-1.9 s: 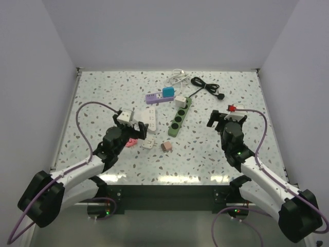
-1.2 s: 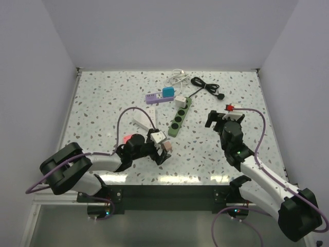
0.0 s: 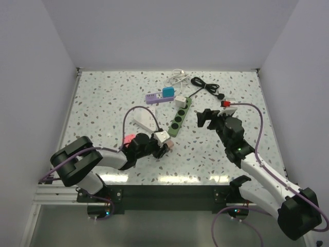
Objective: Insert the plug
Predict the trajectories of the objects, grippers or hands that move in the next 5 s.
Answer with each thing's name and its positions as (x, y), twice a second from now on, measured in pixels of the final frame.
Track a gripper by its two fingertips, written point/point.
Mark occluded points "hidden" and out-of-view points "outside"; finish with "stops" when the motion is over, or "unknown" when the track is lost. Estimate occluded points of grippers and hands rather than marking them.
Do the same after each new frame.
pinkish-brown cube plug: (169, 145) (172, 128) (173, 125) (174, 124) (185, 110) (198, 109) (202, 110) (202, 110) (202, 112) hidden hidden
green power strip: (180, 117) (180, 117) (180, 117) (180, 117) (180, 117) (180, 117) (182, 118) (186, 119) (189, 120) stops
robot's left gripper: (166, 141)/(170, 148) (169, 125)/(174, 134) (171, 122)/(176, 130) (172, 121)/(176, 129) (169, 118)/(179, 134) (166, 120)/(178, 130) (170, 124)/(181, 132) (176, 131)/(187, 138) (188, 142)/(196, 150) (150, 109)/(165, 115) (133, 114)/(149, 117)
robot's right gripper: (197, 113)/(214, 112) (178, 121)/(187, 116) (173, 125)/(178, 121) (173, 124)/(174, 123) (182, 112)/(186, 111) (197, 110)/(202, 109) (199, 110)/(204, 110) (200, 111)/(205, 110) (199, 113)/(204, 113) (194, 115)/(199, 114) (189, 111)/(194, 111)

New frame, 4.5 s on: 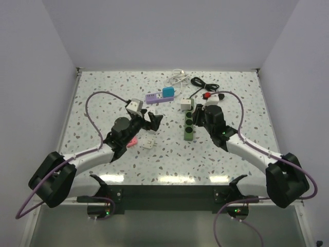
robot's left gripper: (147, 110)/(162, 115) (133, 114)/(149, 117) (130, 114)/(146, 117) stops
robot's right gripper: (193, 114)/(198, 114) (189, 111)/(194, 111) (188, 110)/(193, 110) (185, 114)/(190, 114) (188, 116)/(193, 117) (187, 118)/(192, 118) (187, 118)/(192, 118) (186, 118)/(191, 119) stops

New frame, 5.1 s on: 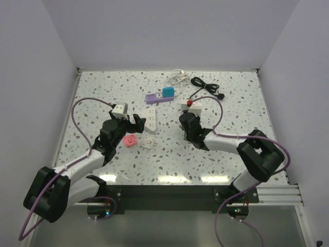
flat white plug adapter: (149, 144) (149, 144) (149, 144) (149, 144) (149, 144) (149, 144) (149, 144) (149, 144) (149, 144) (150, 141) (152, 135)
robot's left gripper: (129, 115)/(144, 118) (129, 116)/(144, 119) (128, 116)/(144, 119) (128, 116)/(144, 119) (128, 116)/(144, 119) (127, 115)/(143, 118) (123, 117)/(139, 117) (121, 120)/(137, 121) (121, 122)/(137, 123) (121, 122)/(137, 123) (132, 124)/(146, 129)
robot's right gripper: (186, 120)/(191, 120) (186, 120)/(191, 121) (187, 121)/(191, 122) (186, 121)/(191, 122) (185, 123)/(194, 124) (189, 120)/(202, 120) (165, 140)/(175, 131) (158, 149)/(163, 140) (154, 148)/(159, 139) (155, 143)/(155, 143) (159, 137)/(159, 137)

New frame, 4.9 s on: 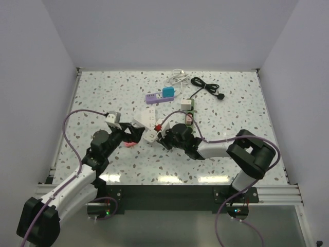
flat white plug adapter: (151, 136) (158, 129) (158, 131) (160, 132) (163, 135) (165, 143) (164, 149) (163, 148) (164, 142) (165, 136) (163, 139)
robot's left gripper: (129, 123)/(144, 127) (141, 126)/(152, 132) (148, 127)/(157, 133) (158, 133)/(161, 135) (159, 131)/(161, 133) (165, 146)/(166, 149) (165, 150)/(165, 153) (163, 142)/(165, 155) (162, 138)/(165, 156) (165, 135)/(167, 153) (167, 140)/(168, 151)
robot's right gripper: (158, 140)/(158, 139) (164, 134)/(164, 134) (163, 137)/(164, 137) (165, 138)/(166, 137) (166, 140)/(175, 130) (161, 147)/(165, 133) (162, 155)/(163, 146) (166, 144)/(167, 142) (172, 129)/(174, 126) (166, 135)/(167, 133) (163, 139)/(164, 136)

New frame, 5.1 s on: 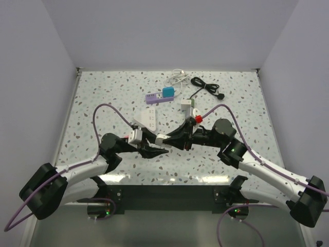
flat white plug adapter: (162, 140) (164, 130) (166, 118) (163, 109) (153, 104) hidden hidden hidden hidden hidden hidden
robot's left gripper: (169, 142)/(169, 150) (169, 145)/(169, 150) (165, 133)/(168, 153) (128, 120)/(144, 124) (121, 117)/(136, 117) (130, 117)/(143, 117) (132, 117)/(144, 116) (133, 118)/(145, 118) (134, 117)/(145, 117) stops
robot's right gripper: (163, 140)/(164, 137) (163, 142)/(163, 139) (169, 125)/(170, 123) (163, 110)/(166, 109) (151, 100)/(153, 100) (151, 101)/(153, 101) (151, 102)/(154, 102) (151, 102)/(153, 102) (149, 103)/(152, 103) stops

